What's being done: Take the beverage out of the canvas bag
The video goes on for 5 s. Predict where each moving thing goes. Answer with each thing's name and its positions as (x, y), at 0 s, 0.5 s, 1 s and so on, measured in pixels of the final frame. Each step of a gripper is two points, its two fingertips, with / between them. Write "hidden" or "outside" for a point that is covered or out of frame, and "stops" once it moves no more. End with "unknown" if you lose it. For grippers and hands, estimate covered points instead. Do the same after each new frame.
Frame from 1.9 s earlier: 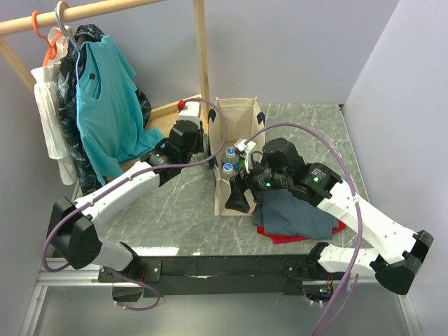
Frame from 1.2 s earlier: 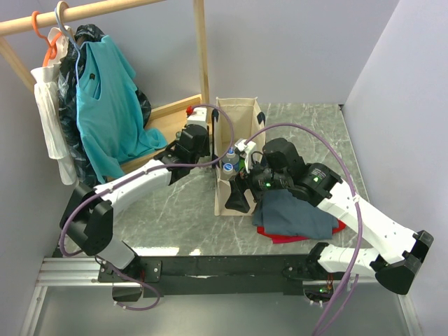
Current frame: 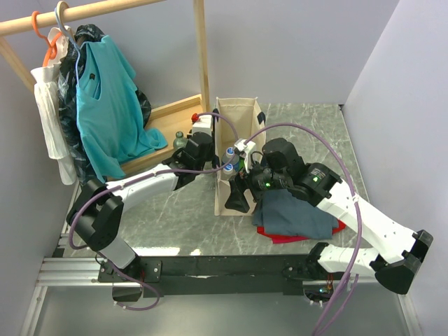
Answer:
robot's left gripper: (203, 144)/(210, 145) (202, 142)/(213, 143) (199, 137)/(218, 138) (196, 130)/(216, 131) (199, 111)/(220, 112) (216, 102)/(238, 109) (230, 113)/(251, 124) (238, 116)/(258, 128) (242, 126)/(261, 138) (240, 135)/(259, 145) (238, 138)/(257, 149)
robot's right gripper: (225, 205)/(239, 187) (225, 205)/(239, 187) (225, 205)/(239, 187) (225, 204)/(239, 186) (228, 194)/(244, 176) (238, 167)/(260, 151) (256, 147)/(284, 142) (264, 142)/(293, 140) (277, 136)/(306, 139) (276, 137)/(304, 140) (274, 138)/(302, 140)

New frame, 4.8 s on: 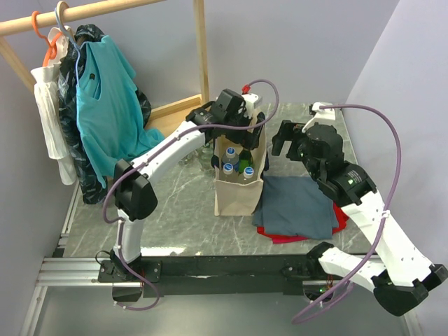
robot's left gripper: (238, 136)/(258, 146) (238, 140)/(257, 151) (239, 141)/(256, 150) (239, 143)/(255, 152) (242, 143)/(254, 149) (243, 143)/(253, 149) (243, 146)/(252, 151) (246, 147)/(252, 150) (246, 147)/(252, 150) (245, 145)/(251, 148) (242, 139)/(248, 142)

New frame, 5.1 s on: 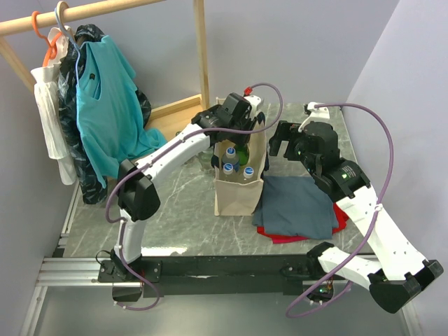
green glass bottle: (242, 151) (241, 149) (240, 144) (237, 139) (235, 133) (231, 128) (227, 124) (218, 122) (206, 122) (197, 130) (189, 141)
robot's left gripper: (242, 137)/(248, 141) (241, 135)/(248, 139) (241, 128)/(248, 131) (239, 121)/(246, 125) (237, 114)/(244, 117) (234, 105)/(241, 109) (230, 94)/(238, 97) (224, 89)/(232, 92) (208, 86)/(217, 89) (195, 98)/(204, 101) (184, 111)/(193, 113)
robot's right gripper: (271, 140)/(298, 142) (271, 140)/(297, 142) (270, 140)/(297, 142) (269, 141)/(295, 143) (269, 141)/(295, 143) (267, 141)/(293, 143) (267, 141)/(293, 143) (265, 142)/(291, 143) (263, 141)/(288, 142) (260, 142)/(285, 143) (258, 143)/(283, 143)

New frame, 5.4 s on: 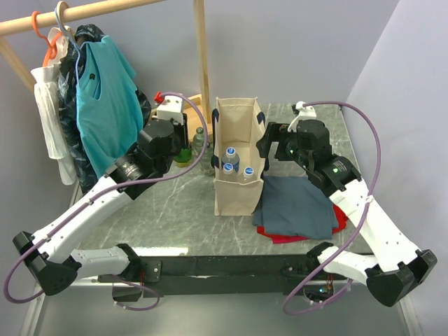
green glass bottle: (182, 151) (182, 153) (182, 157) (185, 161) (187, 161) stops
robot's left gripper: (177, 123)/(186, 124) (174, 127)/(183, 127) (175, 135)/(183, 135) (177, 140)/(185, 140) (181, 140)/(188, 140) (182, 140)/(190, 140) (184, 141)/(191, 141) (184, 141)/(192, 141) (185, 141)/(192, 141) (184, 143)/(192, 143) (182, 136)/(198, 135)

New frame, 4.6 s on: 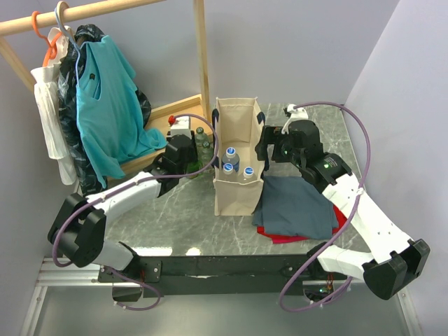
robot's left gripper: (184, 143)/(193, 142) (182, 136)/(198, 136) (178, 133)/(199, 132) (183, 124)/(208, 125) (200, 117)/(223, 126) (222, 124)/(240, 138) (232, 136)/(247, 148) (230, 142)/(247, 154) (227, 149)/(244, 160) (226, 149)/(239, 157) (228, 150)/(236, 155)

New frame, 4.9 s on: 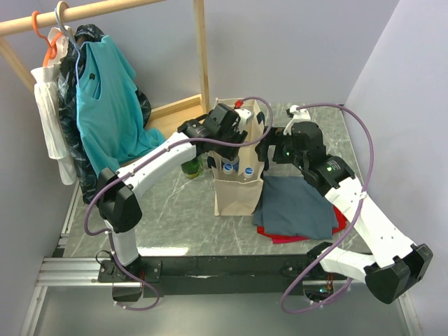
blue-label plastic bottle: (231, 165) (231, 165) (230, 165) (229, 164) (228, 159) (227, 150) (227, 147) (226, 144) (227, 140) (228, 137) (230, 134)
robot's left gripper: (228, 150)/(236, 155) (226, 150)/(236, 156) (228, 151)/(234, 155) (227, 151)/(234, 155) (227, 146)/(233, 150) (224, 134)/(232, 137) (222, 131)/(230, 134) (221, 124)/(229, 127) (222, 118)/(230, 122) (223, 115)/(232, 118) (224, 109)/(233, 112)

